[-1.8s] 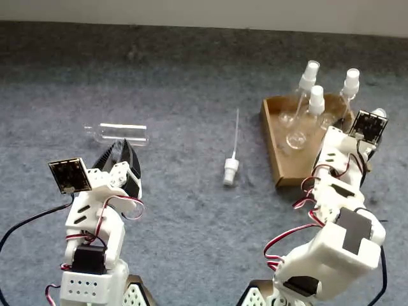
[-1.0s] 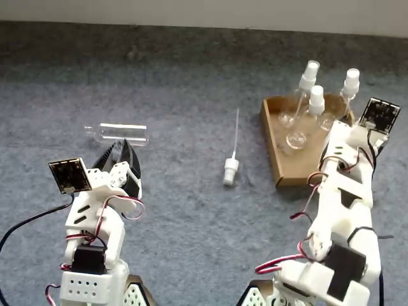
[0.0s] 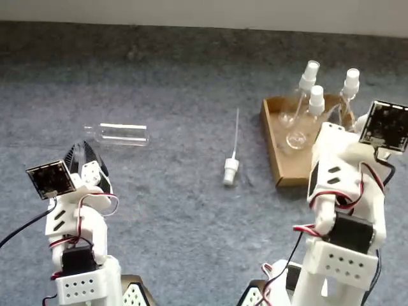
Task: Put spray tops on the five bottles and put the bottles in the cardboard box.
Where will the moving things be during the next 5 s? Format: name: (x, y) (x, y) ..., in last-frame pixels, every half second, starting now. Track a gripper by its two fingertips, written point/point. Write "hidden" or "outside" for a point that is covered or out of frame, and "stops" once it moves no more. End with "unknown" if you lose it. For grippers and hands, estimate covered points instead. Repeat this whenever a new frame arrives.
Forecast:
clear plastic bottle: (119, 134) (119, 134) (119, 134) (119, 134) (119, 134) (119, 134) (119, 134) (120, 133) (137, 112) (166, 76) (197, 39)
left gripper: (76, 143)/(84, 140) (60, 176)/(66, 173) (49, 198)/(55, 195) (47, 202)/(53, 198) (45, 205)/(51, 202) stops
right gripper: (337, 105)/(344, 105) (289, 113)/(303, 109) (238, 123)/(254, 113) (184, 137)/(195, 117) (130, 150)/(135, 121) (129, 150)/(135, 121) (129, 147)/(134, 124) (129, 148)/(137, 125) (148, 132)/(160, 112) (166, 97)/(191, 81) (183, 59)/(223, 46)

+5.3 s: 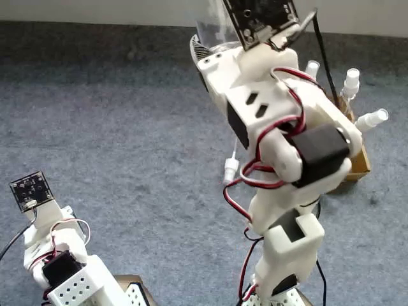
clear plastic bottle: (215, 16) (234, 41) (244, 98) (263, 139) (254, 176) (242, 199) (239, 199) stops
right gripper: (194, 36)/(242, 25) (216, 80)/(267, 70) (232, 140)/(275, 129) (252, 172)/(285, 163) (258, 203)/(278, 185) (260, 221)/(271, 189) (262, 216)/(276, 178) (259, 212)/(288, 177) (259, 205)/(299, 180) (259, 201)/(303, 179) (259, 199)/(289, 165)

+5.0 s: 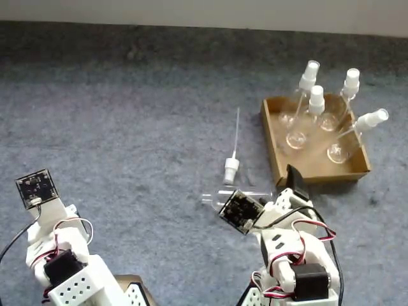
white spray top with tube: (234, 154) (234, 154) (234, 154) (234, 154) (234, 154) (234, 154) (234, 154) (234, 154) (234, 154) (230, 153) (220, 151)
left gripper: (48, 202)/(55, 199) (48, 202)/(55, 199) (49, 202)/(55, 199) (52, 202)/(58, 198) (70, 191)/(76, 190) (85, 178)/(92, 180) (127, 169)/(136, 173) (176, 161)/(187, 166) (205, 167)/(220, 174) (221, 172)/(236, 179) (209, 163)/(221, 170)
right gripper: (259, 199)/(289, 165) (261, 169)/(308, 159) (261, 170)/(307, 165) (263, 183)/(308, 178) (265, 191)/(306, 187) (278, 182)/(310, 185) stops

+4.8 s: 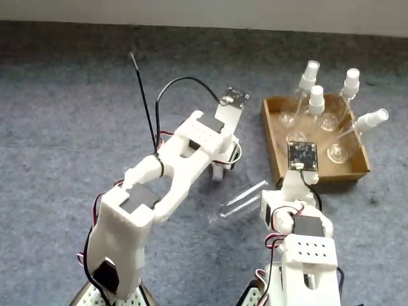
white spray top with tube: (223, 151) (212, 147) (197, 148) (182, 158) (169, 172) (156, 185) (149, 190) (147, 188) (145, 187) stops
left gripper: (214, 166)/(226, 170) (201, 159)/(213, 165) (185, 158)/(194, 167) (168, 167)/(176, 179) (153, 180)/(160, 192) (137, 193)/(144, 206) (128, 198)/(137, 209) (122, 198)/(136, 206) (117, 199)/(135, 202) (120, 210)/(133, 211) (110, 206)/(120, 207)
right gripper: (281, 180)/(309, 186) (280, 180)/(308, 187) (280, 180)/(308, 187) (280, 180)/(308, 187) (280, 180)/(307, 187) (280, 180)/(307, 187) (280, 180)/(307, 187) (280, 180)/(307, 187) (280, 180)/(307, 187) (276, 188)/(306, 185) (264, 177)/(299, 172)

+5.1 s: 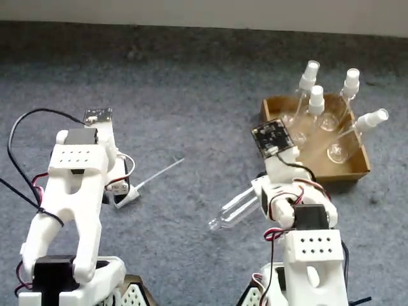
clear plastic bottle: (240, 205) (240, 205) (240, 205) (240, 205) (240, 205) (240, 205) (240, 205) hidden hidden hidden (237, 160)
right gripper: (261, 174)/(298, 168) (254, 200)/(275, 173) (253, 208)/(262, 174) (252, 215)/(243, 181) (250, 219)/(224, 187) (247, 219)/(225, 182) (246, 217)/(228, 185) (240, 230)/(237, 200) (228, 212)/(242, 173) (227, 187)/(246, 163) (226, 171)/(250, 159)

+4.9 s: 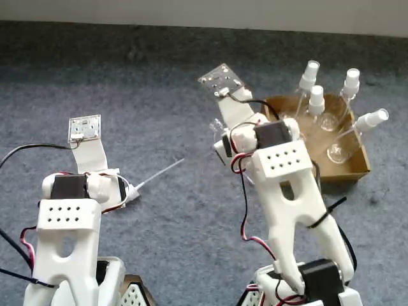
clear plastic bottle: (237, 155) (240, 180) (240, 183) (241, 185) (243, 189) (247, 186) (249, 182) (249, 180) (247, 178) (246, 184) (245, 182)
left gripper: (106, 205)/(118, 203) (106, 205)/(118, 203) (106, 205)/(118, 203) (106, 205)/(118, 203) (106, 205)/(118, 203) (106, 205)/(118, 203) (113, 205)/(124, 205) (120, 206)/(131, 206) (124, 205)/(136, 206) (122, 202)/(156, 192) (116, 198)/(147, 204)
right gripper: (226, 167)/(250, 155) (225, 185)/(252, 175) (225, 187)/(252, 174) (227, 190)/(252, 172) (227, 191)/(253, 171) (227, 180)/(257, 161) (229, 177)/(263, 162) (227, 178)/(263, 165) (224, 173)/(258, 163) (224, 179)/(256, 167) (224, 175)/(252, 162)

